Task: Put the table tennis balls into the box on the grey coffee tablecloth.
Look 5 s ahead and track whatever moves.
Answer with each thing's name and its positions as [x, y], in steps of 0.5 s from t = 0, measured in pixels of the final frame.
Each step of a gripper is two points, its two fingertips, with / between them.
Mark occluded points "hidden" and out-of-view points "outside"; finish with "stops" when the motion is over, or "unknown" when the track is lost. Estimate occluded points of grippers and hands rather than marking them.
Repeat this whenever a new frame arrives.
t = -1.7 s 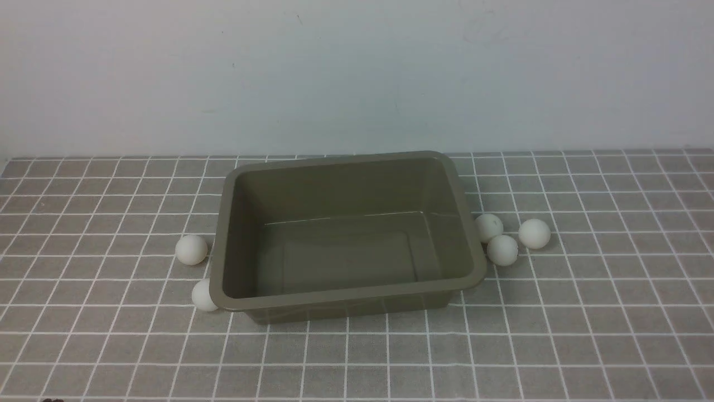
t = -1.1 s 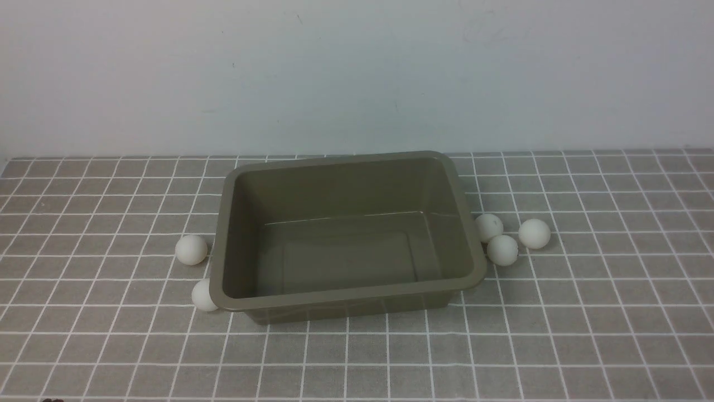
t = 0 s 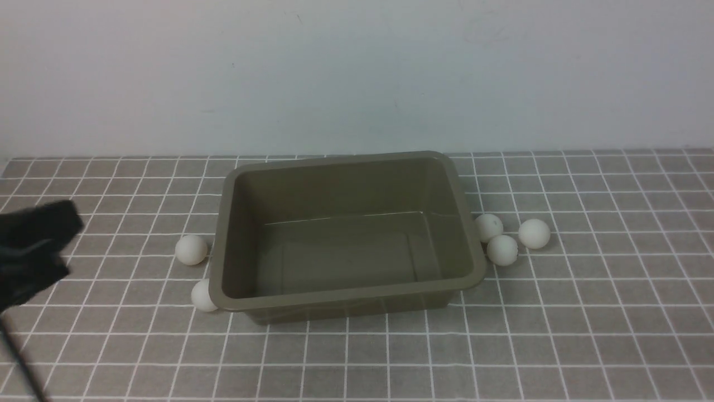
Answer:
white table tennis ball: [191, 249] [191, 249] [191, 249] [179, 243] [198, 214] [275, 220] [315, 277] [339, 276] [362, 270] [380, 267] [373, 272]
white table tennis ball: [534, 233] [534, 233] [534, 233] [534, 233] [534, 233] [534, 233] [543, 224] [526, 215] [453, 225] [390, 233] [371, 239]
olive plastic box: [347, 237] [347, 237] [347, 237] [344, 237] [339, 237] [339, 237] [339, 237] [344, 237] [355, 237] [364, 238] [362, 237]
robot's left gripper: [62, 213]/[62, 213] [171, 248]/[171, 248] [170, 242]/[192, 241] [181, 249]/[211, 246] [143, 175]/[174, 174] [269, 213]/[306, 218] [117, 207]/[118, 207] [169, 294]/[174, 294] [187, 291]/[229, 296] [191, 298]/[217, 301] [238, 194]/[266, 196]
robot's right gripper: outside outside outside outside outside [554, 183]/[585, 181] [526, 232]/[558, 229] [499, 159]/[527, 159] [407, 174]/[450, 170] [449, 115]/[480, 108] [568, 179]/[573, 180]

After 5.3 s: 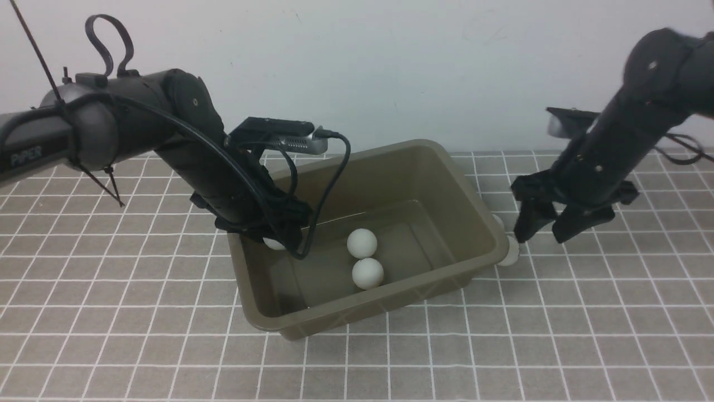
white table tennis ball: [367, 274] [354, 274] [346, 272] [347, 275] [348, 277] stops
white table tennis ball: [361, 243] [343, 248] [329, 252] [329, 255] [329, 258] stops
white table tennis ball: [277, 234] [301, 231] [374, 214] [395, 208] [413, 202] stops
white table tennis ball: [502, 250] [504, 250] [534, 226] [462, 227] [400, 228] [385, 234] [373, 246] [361, 259] stops
white table tennis ball: [488, 228] hidden [488, 228] [488, 228] [488, 228] [484, 229] [455, 233] [426, 237] [424, 236] stops
robot's left gripper: [273, 238]/[298, 243] [230, 172]/[270, 181] [216, 168]/[216, 168] [185, 307]/[185, 307] [182, 317]/[182, 317] [182, 318]/[182, 318] [185, 317]/[185, 317] [188, 310]/[188, 310] [189, 310]/[189, 310] [221, 245]/[221, 245] [127, 248]/[127, 248]
robot's right gripper: [524, 235]/[555, 236] [490, 251]/[531, 251] [516, 230]/[544, 231] [410, 196]/[445, 184] [513, 176]/[552, 171] [475, 229]/[506, 230] [447, 146]/[473, 148] [434, 149]/[468, 142] outside outside outside

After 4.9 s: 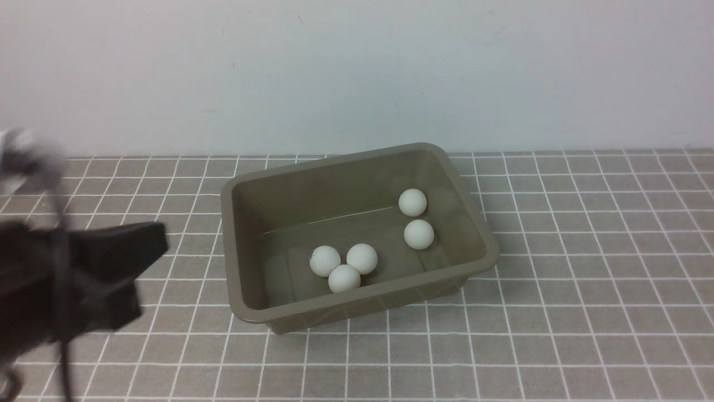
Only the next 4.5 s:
robot's left gripper: [159, 233]/[159, 233] [45, 275]/[45, 275] [34, 277]/[34, 277] [18, 394]/[18, 394] outside stops

